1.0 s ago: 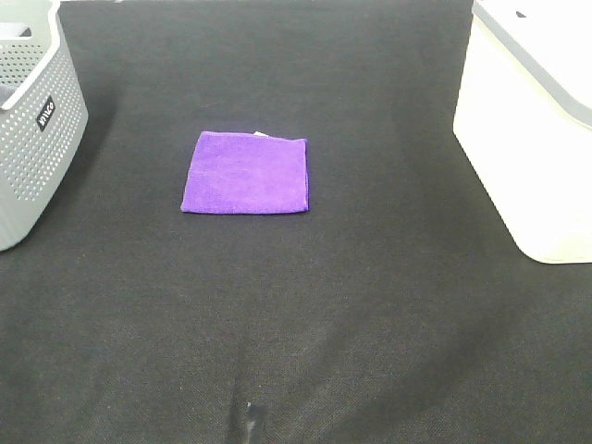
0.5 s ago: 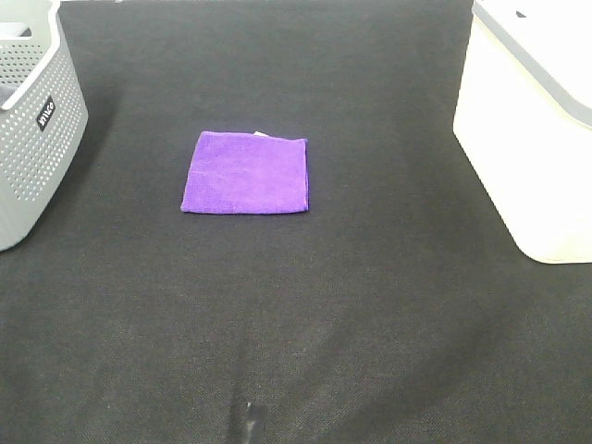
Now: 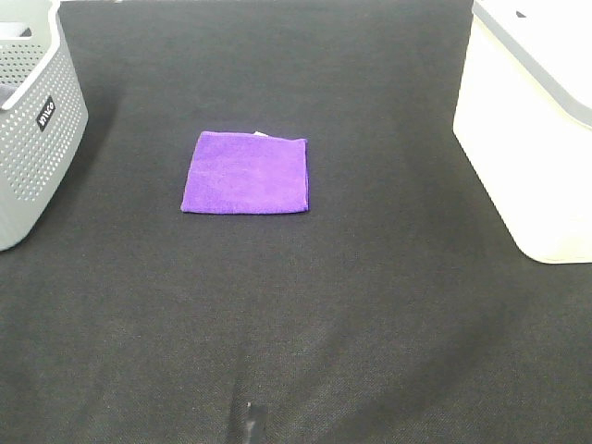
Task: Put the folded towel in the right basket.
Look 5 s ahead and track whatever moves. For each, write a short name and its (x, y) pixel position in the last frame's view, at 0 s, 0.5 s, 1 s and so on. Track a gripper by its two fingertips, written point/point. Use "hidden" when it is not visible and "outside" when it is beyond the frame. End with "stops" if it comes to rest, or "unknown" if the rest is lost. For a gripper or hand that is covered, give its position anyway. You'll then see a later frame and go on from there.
folded purple towel: (247, 174) (247, 174) (247, 174) (247, 174) (247, 174) (247, 174) (247, 174) (247, 174) (247, 174) (247, 173) (252, 162)
black robot gripper: outside outside outside outside outside outside outside outside outside (275, 154)/(332, 176) (272, 139)/(312, 154)

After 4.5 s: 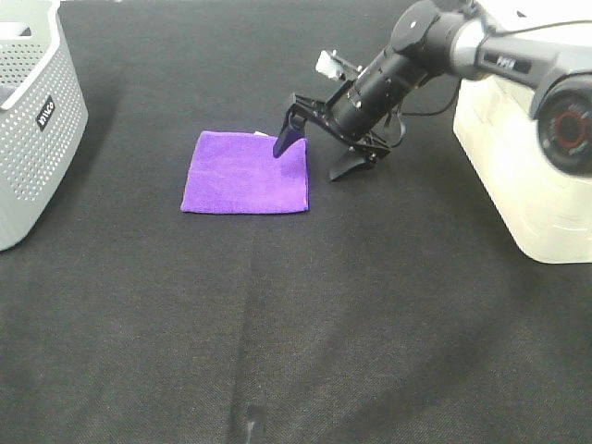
folded purple towel: (247, 174) (251, 163) (256, 152) (270, 139) (420, 92) (569, 44) hidden hidden hidden hidden hidden
black robot gripper: (276, 155)/(333, 178) (272, 140)/(314, 156) (269, 124)/(295, 133) (265, 110)/(277, 113) outside outside outside outside outside outside outside

